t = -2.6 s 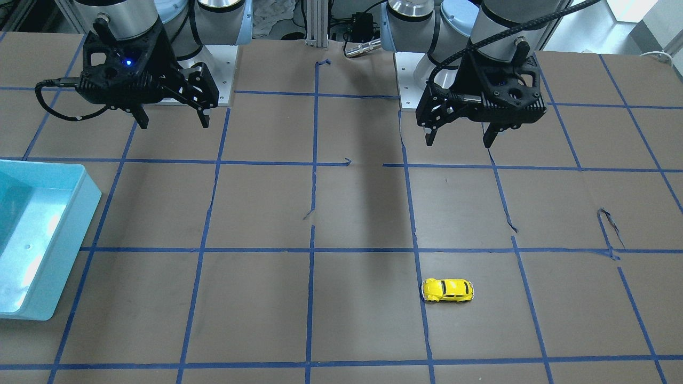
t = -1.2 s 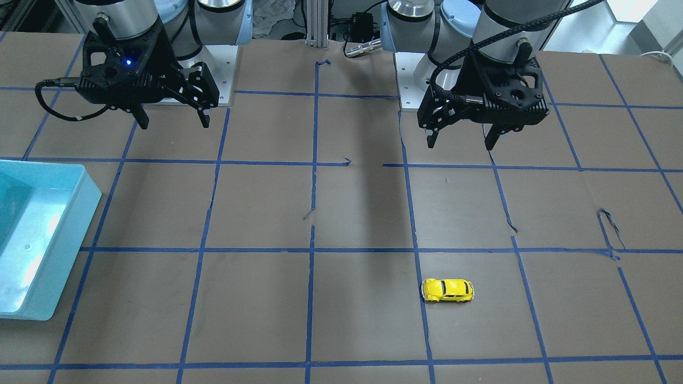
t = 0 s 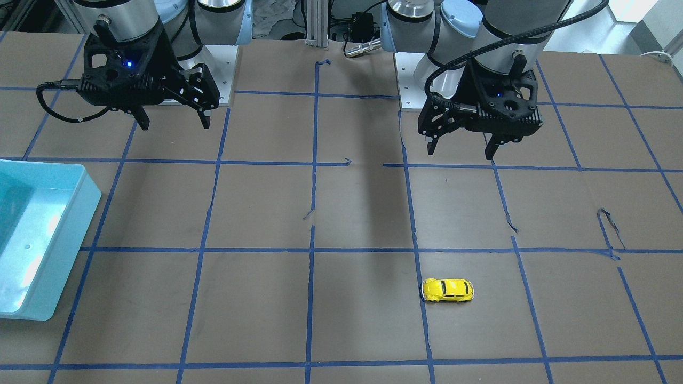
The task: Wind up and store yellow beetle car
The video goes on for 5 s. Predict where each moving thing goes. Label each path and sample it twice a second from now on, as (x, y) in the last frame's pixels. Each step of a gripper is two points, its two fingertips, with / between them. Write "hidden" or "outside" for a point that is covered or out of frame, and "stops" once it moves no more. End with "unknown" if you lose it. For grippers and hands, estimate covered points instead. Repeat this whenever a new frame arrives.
robot's left gripper: (484, 156)/(432, 152) (484, 157)/(432, 152) (485, 158)/(432, 152) (487, 156)/(434, 150) (483, 176)/(431, 161) (469, 231)/(429, 200) (467, 284)/(448, 242) (463, 303)/(450, 263) (459, 302)/(447, 263) (455, 303)/(444, 266) (450, 300)/(444, 274)

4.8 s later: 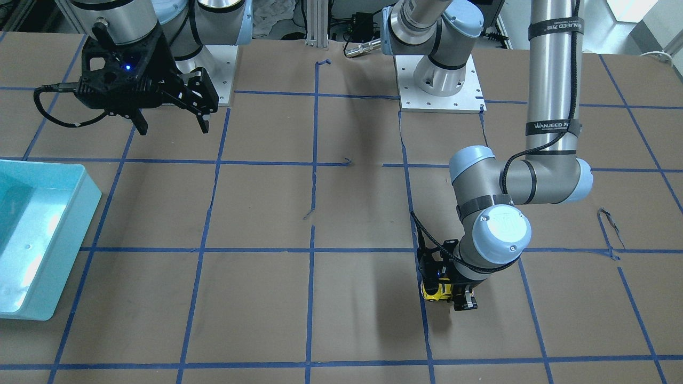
yellow beetle toy car: (447, 290) (452, 290) (456, 291) (461, 291) (484, 293) (507, 291) (484, 287) (349, 279) (214, 271) (146, 268) (130, 268)
robot's left gripper: (451, 300)/(443, 270) (450, 302)/(445, 277) (450, 299)/(447, 281) (462, 301)/(459, 282) (482, 304)/(478, 286) (515, 303)/(511, 285) (531, 306)/(522, 276) (530, 308)/(521, 275) (502, 298)/(489, 264) (470, 266)/(451, 232) (459, 225)/(423, 199)

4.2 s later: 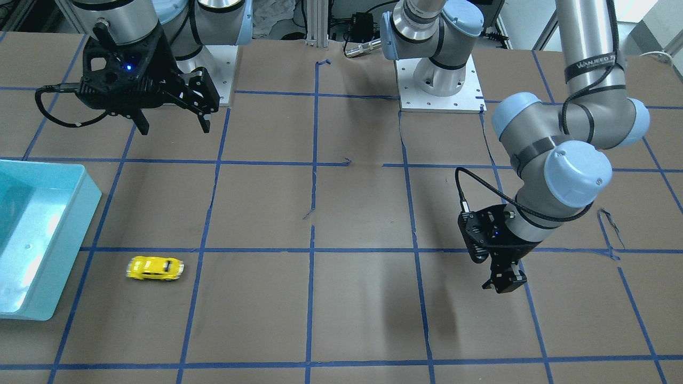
yellow beetle toy car: (155, 268) (139, 268) (123, 268) (108, 268) (108, 268) (108, 268) (108, 268) (108, 268) (108, 268) (99, 261) (80, 249)
robot's left gripper: (485, 285)/(471, 251) (461, 248)/(435, 217) (466, 206)/(422, 186) (503, 177)/(450, 169) (510, 161)/(458, 161) (493, 159)/(442, 162) stops
robot's right gripper: (205, 129)/(150, 131) (205, 129)/(150, 131) (202, 133)/(145, 138) (183, 151)/(129, 168) (147, 172)/(104, 205) (120, 217)/(92, 256) (110, 240)/(91, 279) (115, 241)/(99, 279) (113, 253)/(103, 275) (112, 257)/(104, 275) (81, 238)/(70, 258)

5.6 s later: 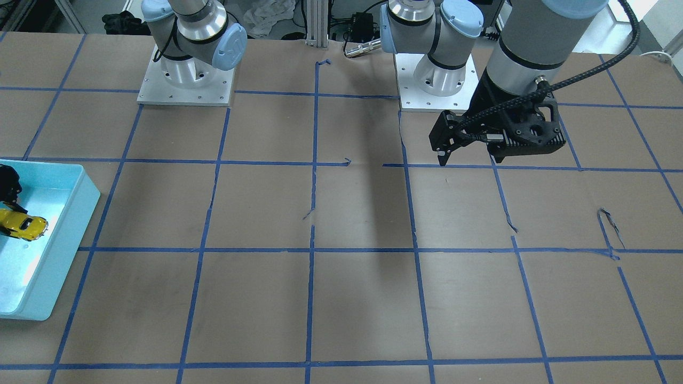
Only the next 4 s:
yellow beetle toy car: (20, 224) (22, 227) (27, 230) (31, 232) stops
robot's right gripper: (24, 215)/(10, 234) (27, 221)/(15, 238) (31, 223)/(19, 239) (35, 220)/(20, 240) (21, 192)/outside (19, 145)/outside (89, 122)/(41, 156) (165, 124)/(111, 145) (193, 137)/(135, 140)

